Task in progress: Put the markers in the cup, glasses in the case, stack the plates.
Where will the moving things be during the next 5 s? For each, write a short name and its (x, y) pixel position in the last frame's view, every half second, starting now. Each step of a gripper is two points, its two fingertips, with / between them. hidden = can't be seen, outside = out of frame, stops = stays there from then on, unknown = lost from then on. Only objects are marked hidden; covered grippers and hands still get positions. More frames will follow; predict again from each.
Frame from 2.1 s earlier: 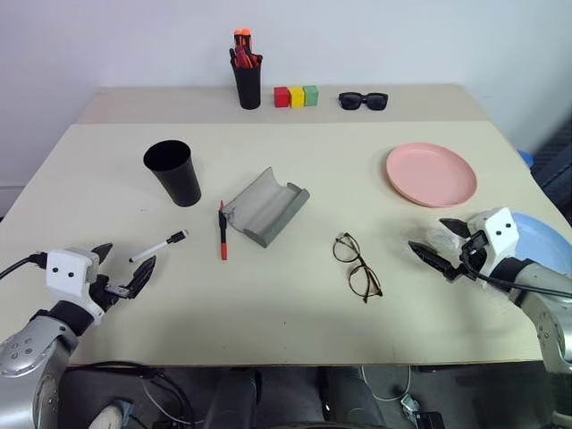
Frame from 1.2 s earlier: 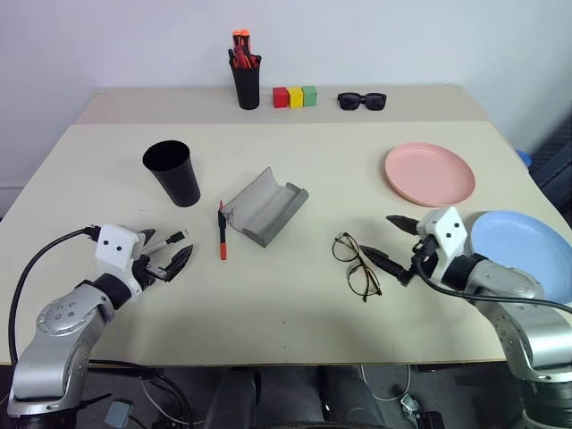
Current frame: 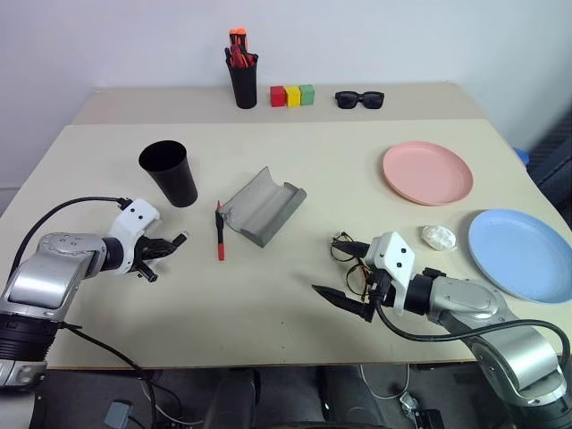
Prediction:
white marker with black cap: (161, 250) (173, 166) (161, 111) (158, 122) (160, 144) (164, 172) stops
red and black marker: (222, 231) (222, 231) (222, 231) (222, 231) (222, 231) (222, 231) (220, 231) (211, 229) (199, 229) (190, 233) (190, 234)
left gripper: (170, 242)/(176, 247) (173, 153)/(179, 156) (156, 95)/(164, 96) (150, 96)/(160, 97) (149, 109)/(161, 110) (154, 144)/(188, 148) (175, 193)/(215, 198) (190, 207)/(211, 208) (193, 210)/(204, 209) (181, 214)/(197, 213) (184, 215)/(196, 214)
right gripper: (312, 285)/(332, 244) (302, 202)/(334, 172) (259, 190)/(292, 157) (251, 195)/(283, 161) (250, 197)/(282, 163) (267, 203)/(296, 167) (289, 216)/(315, 178) (285, 240)/(307, 199) (283, 245)/(303, 203) (279, 249)/(298, 207) (276, 251)/(295, 209)

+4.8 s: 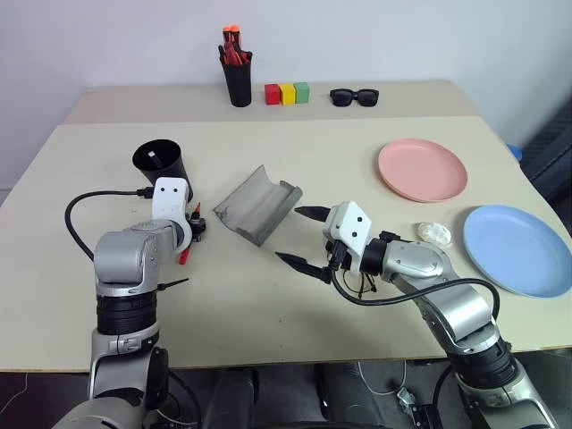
red and black marker: (190, 233) (182, 218) (147, 136) (129, 95) hidden hidden (175, 171) stops
gray glasses case: (263, 207) (263, 207) (263, 207) (263, 207) (263, 207) (263, 207) (263, 207) (269, 208) (279, 220) stops
round-framed eyeglasses: (357, 266) (357, 266) (357, 266) (357, 266) (357, 266) (357, 266) (357, 266) (357, 266) (357, 265) (358, 257) (359, 250)
left gripper: (179, 214)/(196, 214) (181, 199)/(189, 200) (142, 119)/(151, 121) (131, 85)/(143, 87) (172, 103)/(197, 113) (214, 122)/(251, 139) (260, 208)/(283, 221) (272, 223)/(277, 230) (267, 237)/(269, 248) (247, 233)/(253, 249) (228, 229)/(237, 251)
right gripper: (275, 252)/(294, 209) (271, 241)/(292, 199) (243, 194)/(274, 155) (230, 170)/(265, 133) (251, 186)/(282, 147) (273, 201)/(300, 162) (310, 238)/(332, 196) (316, 245)/(339, 206) (337, 256)/(361, 228) (348, 250)/(363, 232) (358, 245)/(365, 236)

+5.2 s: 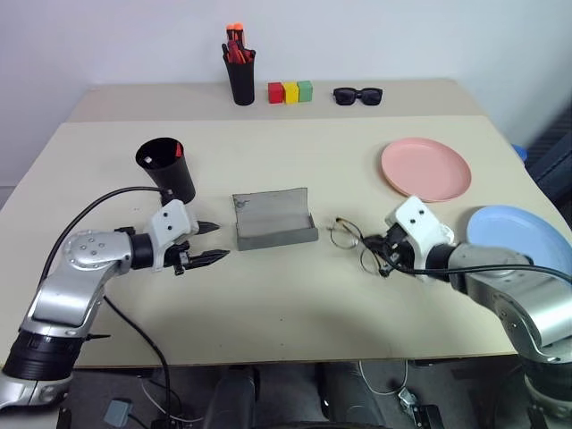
gray glasses case: (274, 219) (272, 220) (275, 221) (279, 221) (277, 222) (280, 233) stops
round-framed eyeglasses: (359, 247) (277, 197) (281, 221) (283, 226) (280, 226) hidden hidden hidden hidden hidden hidden
pink plate: (426, 172) (426, 172) (426, 172) (426, 172) (426, 172) (426, 172) (420, 167) (438, 163) (462, 184) (495, 216) (527, 248)
left gripper: (220, 227)/(231, 251) (194, 241)/(209, 260) (195, 232)/(208, 248) (229, 191)/(233, 194) (261, 187)/(265, 190) (264, 217)/(267, 222) (265, 194)/(267, 198) (262, 200)/(265, 204) (272, 202)/(274, 205) (285, 205)/(286, 209) (297, 208)/(299, 212)
right gripper: (362, 242)/(366, 238) (278, 193)/(281, 188) (282, 217)/(287, 208) (297, 219)/(306, 195) (341, 257)/(353, 233) (348, 241)/(362, 219) (399, 196)/(405, 182) (408, 193)/(412, 183) (418, 206)/(424, 197) (427, 222)/(436, 213) (436, 239)/(449, 228)

